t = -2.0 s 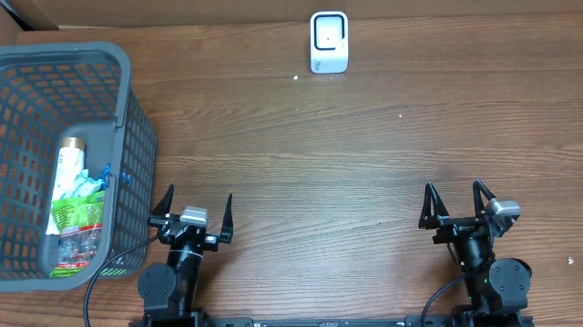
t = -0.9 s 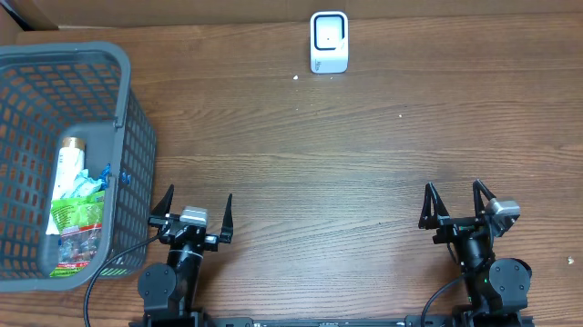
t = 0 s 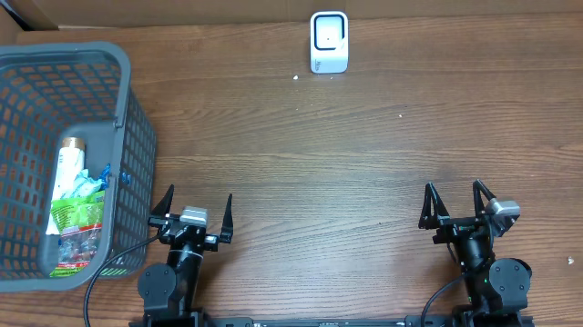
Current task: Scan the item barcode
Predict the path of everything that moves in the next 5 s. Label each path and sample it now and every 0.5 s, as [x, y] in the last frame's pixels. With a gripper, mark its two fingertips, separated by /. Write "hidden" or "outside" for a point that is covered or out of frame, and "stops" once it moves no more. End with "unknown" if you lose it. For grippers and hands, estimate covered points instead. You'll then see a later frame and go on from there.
robot's left gripper: [178, 187]/[227, 196] [179, 187]/[228, 197] [183, 186]/[232, 198] [177, 185]/[228, 198] [179, 172]/[230, 187] [173, 137]/[226, 154] [174, 112]/[225, 125] [115, 122]/[167, 107] [56, 174]/[103, 137] [39, 216]/[75, 175] [69, 241]/[97, 206]

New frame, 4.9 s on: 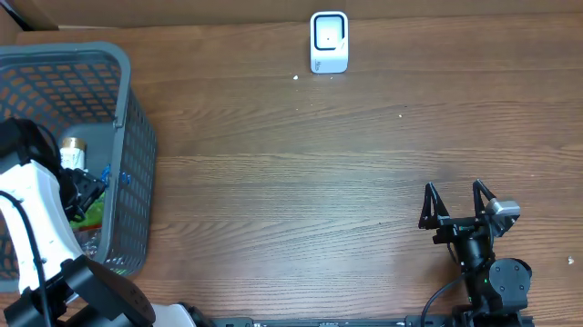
green snack bag: [78, 234] [78, 234] hidden [80, 236] hidden hidden hidden [100, 93] [216, 145] [260, 163] [257, 160]
robot's left gripper: [66, 236]/[94, 201] [76, 244]/[100, 212] [101, 234]/[101, 234] [65, 227]/[103, 192] [80, 251]/[113, 224] [88, 248]/[115, 225] [95, 230]/[95, 230] [109, 85]/[109, 85] [265, 151]/[265, 151] [265, 141]/[290, 135] [170, 86]/[207, 70]

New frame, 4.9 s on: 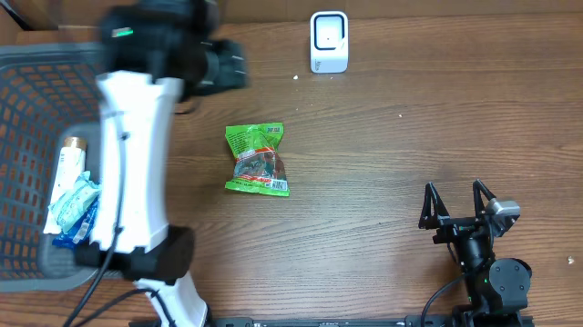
teal packet: [75, 201] [75, 201] [75, 201] [76, 204] [80, 205] [83, 128] [223, 92] [300, 128] [329, 163] stops
robot's left gripper: [214, 90]/[251, 80] [38, 127]/[75, 96] [51, 198]/[74, 167] [63, 215]/[95, 183] [81, 202]/[81, 201] [66, 125]/[66, 125] [231, 86]/[231, 86] [322, 130]/[322, 130] [331, 163]/[346, 166] [331, 131]/[364, 139] [284, 71]/[326, 77]

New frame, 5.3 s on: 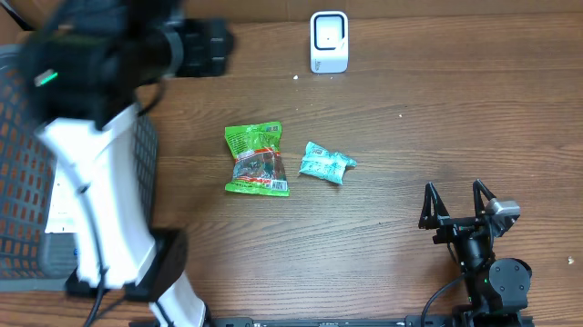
blue snack wrapper: hidden [98, 212] [98, 212] [98, 212] [100, 207] [109, 130] [198, 89] [325, 109] [378, 126] [402, 143] [402, 143]
robot's left gripper: [184, 46]/[232, 44] [28, 136]/[69, 106] [65, 189]/[93, 166] [99, 215]/[126, 194] [109, 204]/[109, 204] [85, 130]/[85, 130] [217, 72]/[217, 72] [326, 115]/[326, 115] [385, 123]/[385, 123] [351, 109]/[379, 113] [161, 80]/[202, 71]

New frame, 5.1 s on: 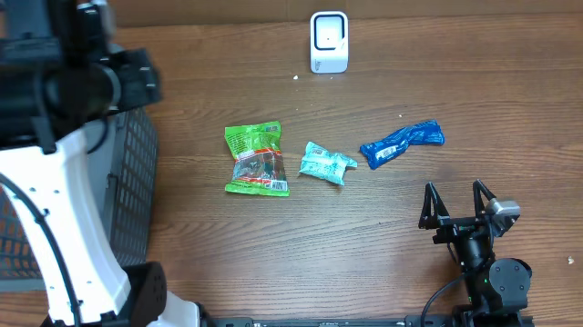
white tube with gold cap: hidden [67, 186] hidden [49, 189] [48, 189] [45, 187] [39, 181] [39, 179] [41, 168] hidden hidden
grey plastic basket: [69, 165] [63, 166] [40, 167] [47, 164] [47, 164] [45, 162] [39, 156] [37, 154] [42, 145] [45, 140] [46, 139]
robot's left gripper: [115, 94]/[156, 79] [85, 133]/[122, 113] [91, 128]/[118, 112] [30, 132]/[70, 109] [24, 140]/[63, 120] [12, 174]/[54, 158] [41, 181]/[74, 168] [50, 177]/[57, 175] [100, 151]/[113, 148] [75, 133]/[98, 127] [67, 119]/[92, 111]

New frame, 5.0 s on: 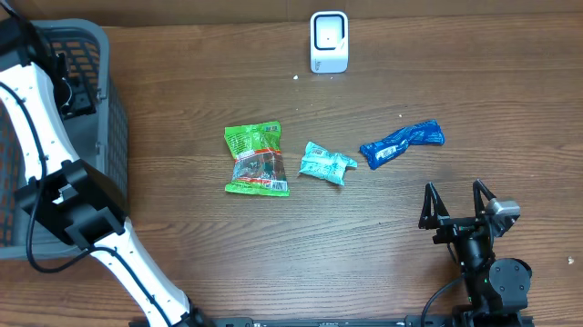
white tube with gold cap: hidden hidden [50, 163] [50, 163] [51, 161] [50, 158] [48, 83] [150, 62] [215, 99] [218, 162] [218, 162]
grey plastic basket: [46, 139] [44, 139] [44, 139] [44, 139] [44, 139] [44, 139] [42, 126] stops
robot's left gripper: [67, 119]/[92, 111] [40, 110]/[72, 98] outside/[28, 135] [23, 166]/[59, 153] [40, 176]/[73, 164] [59, 170]/[60, 170] [66, 103]/[66, 102] [113, 53]/[114, 53] [245, 134]/[245, 134] [205, 177]/[231, 169] [206, 162]/[245, 151]

